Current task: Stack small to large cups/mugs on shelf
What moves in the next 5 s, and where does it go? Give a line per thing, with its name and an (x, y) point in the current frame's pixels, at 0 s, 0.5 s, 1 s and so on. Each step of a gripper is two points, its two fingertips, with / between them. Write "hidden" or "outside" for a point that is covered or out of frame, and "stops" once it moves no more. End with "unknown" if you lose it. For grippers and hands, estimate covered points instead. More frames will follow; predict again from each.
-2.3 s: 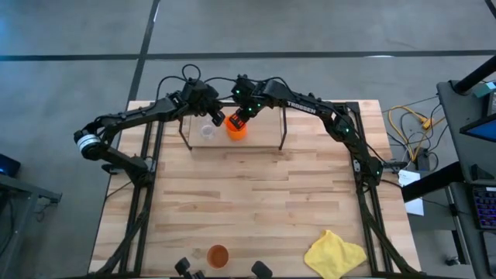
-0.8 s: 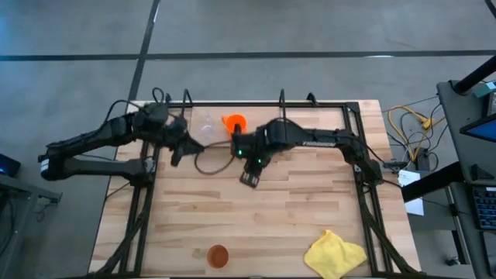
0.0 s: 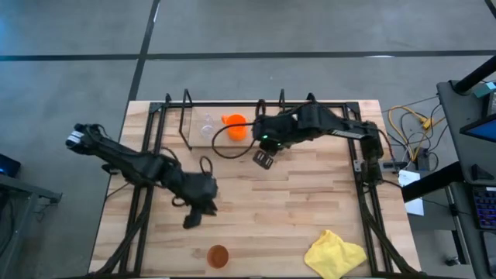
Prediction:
brown cup: (218, 257) (218, 257) (218, 257) (217, 255) (219, 233) (234, 183) (246, 155) (256, 134) (259, 125) stops
robot's left gripper: (216, 211)/(216, 215) (222, 247)/(221, 251) (220, 245)/(220, 249) (220, 243)/(219, 247) (219, 227)/(219, 228) (238, 173)/(238, 173) (253, 138)/(253, 138) (260, 119)/(260, 119) (257, 113)/(257, 113) stops
robot's right gripper: (262, 145)/(264, 143) (275, 137)/(276, 134) (276, 142)/(278, 138) (274, 148)/(276, 145) (265, 147)/(267, 144) (272, 143)/(274, 140) (278, 129)/(281, 126) (285, 105)/(289, 103) stops

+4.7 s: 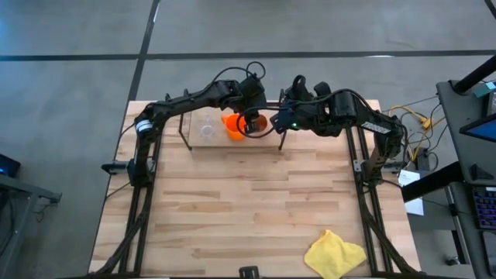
robot's left gripper: (258, 114)/(258, 114) (259, 113)/(259, 114) (260, 110)/(261, 112) (259, 103)/(260, 106) (239, 117)/(239, 118) (233, 134)/(233, 134) (242, 127)/(242, 127) stops
robot's right gripper: (287, 101)/(290, 99) (286, 102)/(289, 100) (286, 103)/(289, 101) (286, 104)/(289, 101) (288, 106)/(289, 105) (280, 125)/(280, 125) (279, 129)/(279, 129) stops

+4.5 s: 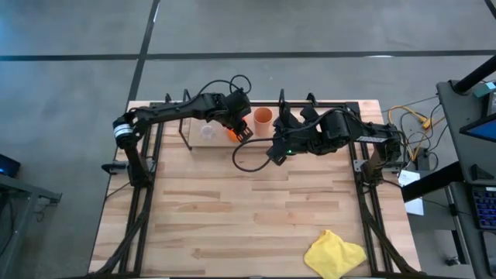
orange mug: (236, 129) (236, 129) (236, 129) (236, 129) (236, 130) (236, 130) (236, 133) (237, 148) (237, 159) (238, 167) (234, 172)
robot's left gripper: (244, 125)/(245, 127) (243, 126)/(244, 128) (242, 127)/(244, 129) (243, 128)/(243, 128) (240, 133)/(240, 133) (242, 131)/(242, 131) (239, 133)/(239, 133) (238, 132)/(238, 132) (236, 134)/(236, 134) (237, 145)/(237, 145) (237, 157)/(237, 159)

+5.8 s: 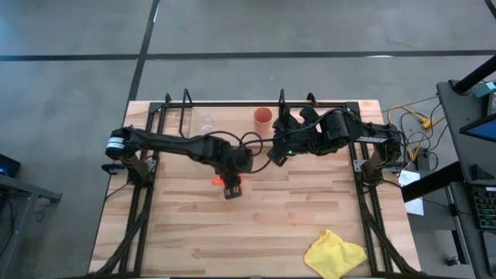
orange mug: (229, 179) (229, 179) (229, 179) (229, 180) (229, 182) (230, 185) (222, 176) (224, 151) (228, 136) (231, 127) (231, 126)
robot's left gripper: (238, 179)/(238, 183) (243, 181)/(245, 185) (244, 176)/(247, 179) (241, 175)/(244, 177) (240, 179)/(244, 181) (240, 191)/(240, 191) (220, 185)/(220, 185) (224, 161)/(224, 161) (228, 140)/(228, 140) (229, 133)/(229, 133) (229, 133)/(229, 133)

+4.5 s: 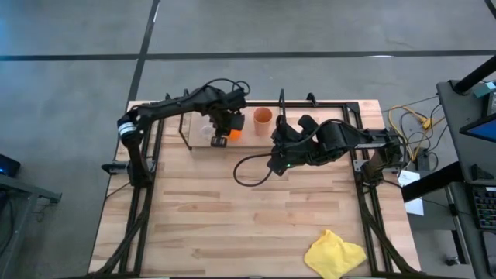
robot's left gripper: (229, 133)/(229, 133) (229, 133)/(229, 133) (231, 132)/(231, 132) (232, 127)/(232, 131) (229, 132)/(229, 136) (215, 152)/(215, 155) (201, 168)/(201, 168) (186, 144)/(186, 145) (180, 132)/(180, 133) (175, 120)/(175, 120) (176, 113)/(176, 113)
robot's right gripper: (279, 141)/(279, 141) (279, 141)/(279, 141) (279, 141)/(279, 141) (279, 141)/(279, 141) (279, 141)/(279, 141) (283, 145)/(283, 145) (298, 154)/(298, 154) (332, 143)/(332, 143) (313, 155)/(313, 155) (287, 101)/(287, 101) (277, 97)/(277, 97)

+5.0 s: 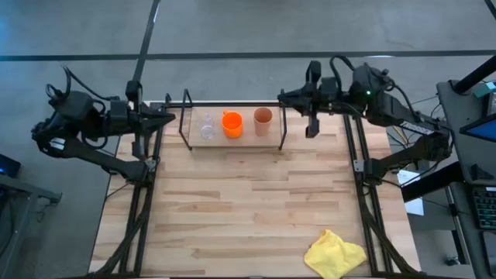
robot's left gripper: (176, 113)/(176, 113) (163, 119)/(163, 119) (157, 121)/(157, 121) (165, 133)/(165, 133) (165, 138)/(165, 138) (175, 144)/(175, 144) (179, 146)/(179, 146) (175, 143)/(175, 143) (171, 141)/(171, 141) (176, 149)/(176, 149) (185, 154)/(185, 154)
robot's right gripper: (277, 97)/(277, 97) (280, 109)/(280, 109) (278, 105)/(278, 105) (302, 124)/(302, 124) (308, 139)/(308, 139) (309, 146)/(309, 146) (312, 148)/(312, 148) (317, 155)/(317, 155) (328, 159)/(328, 159) (325, 160)/(325, 160) (327, 167)/(327, 167)

